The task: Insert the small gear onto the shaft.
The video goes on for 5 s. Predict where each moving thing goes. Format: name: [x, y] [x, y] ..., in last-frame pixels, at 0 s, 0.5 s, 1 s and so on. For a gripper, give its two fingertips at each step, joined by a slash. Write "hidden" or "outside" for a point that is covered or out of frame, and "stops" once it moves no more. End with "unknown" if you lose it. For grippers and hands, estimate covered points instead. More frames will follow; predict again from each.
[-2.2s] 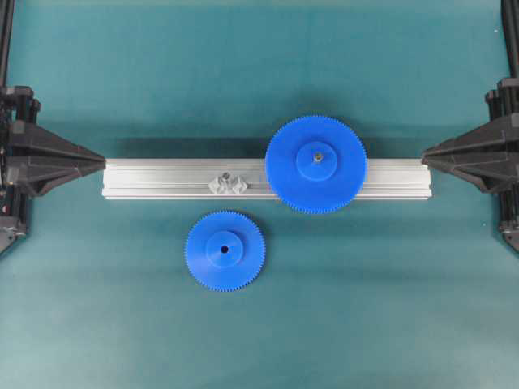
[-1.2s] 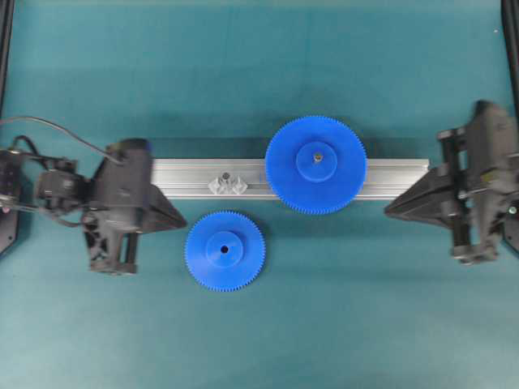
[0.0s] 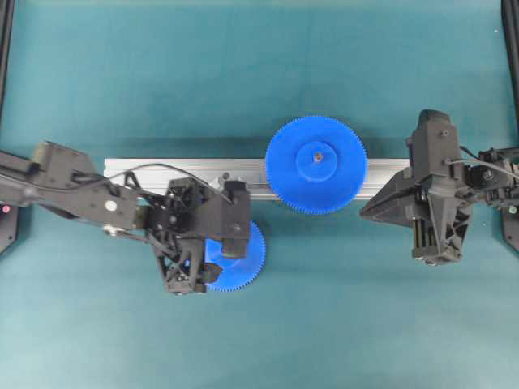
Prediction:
small blue gear: [225, 250] [225, 250] [225, 250] [225, 250] [223, 250] [223, 237] [223, 202] [224, 178] stops
robot's left gripper: [227, 223]/[225, 276] [234, 226]/[232, 278] [228, 228]/[228, 278] [226, 233]/[225, 274] [231, 232]/[230, 273] [236, 222]/[234, 266] [229, 164]/[229, 210] [231, 154]/[230, 198] [231, 157]/[231, 200] [223, 158]/[222, 200] [225, 156]/[223, 201]
robot's right gripper: [362, 218]/[361, 211] [361, 218]/[361, 211] [361, 217]/[361, 211] [365, 217]/[364, 210] [372, 215]/[372, 208] [377, 213]/[376, 207] [378, 212]/[377, 205] [379, 211]/[379, 204] [386, 208]/[386, 201] [388, 206]/[388, 200] [394, 203]/[393, 196]

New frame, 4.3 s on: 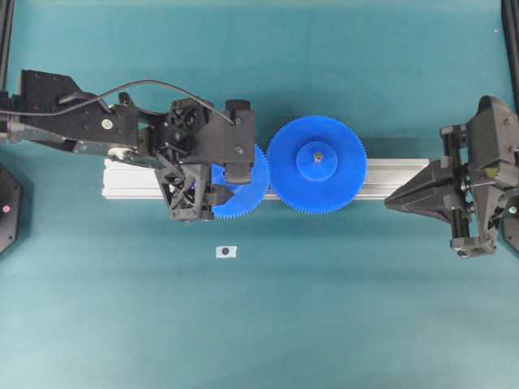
robot's left gripper: [222, 159]/[221, 201] [224, 156]/[223, 202] [224, 154]/[223, 203] [233, 149]/[233, 203] [232, 149]/[233, 202] [228, 146]/[231, 198] [236, 134]/[239, 187] [212, 157]/[215, 214] [199, 159]/[201, 217] [166, 167]/[166, 197] [102, 172]/[101, 191]
robot's right gripper: [388, 207]/[388, 200] [391, 204]/[390, 197] [395, 202]/[394, 196] [395, 203]/[395, 196] [396, 203]/[395, 196] [396, 203]/[396, 196] [397, 203]/[397, 196] [408, 201]/[407, 195] [438, 199]/[437, 192] [452, 198]/[451, 191] [460, 197]/[459, 190]

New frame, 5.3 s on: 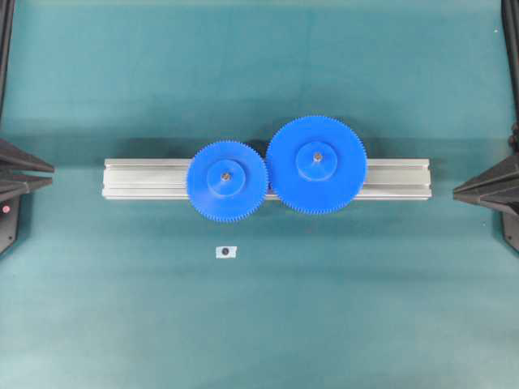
robot's left gripper: [48, 163]/[45, 184] [69, 182]/[66, 200] [72, 190]/[70, 208] stops
robot's right gripper: [459, 198]/[457, 191] [449, 208]/[448, 202] stops

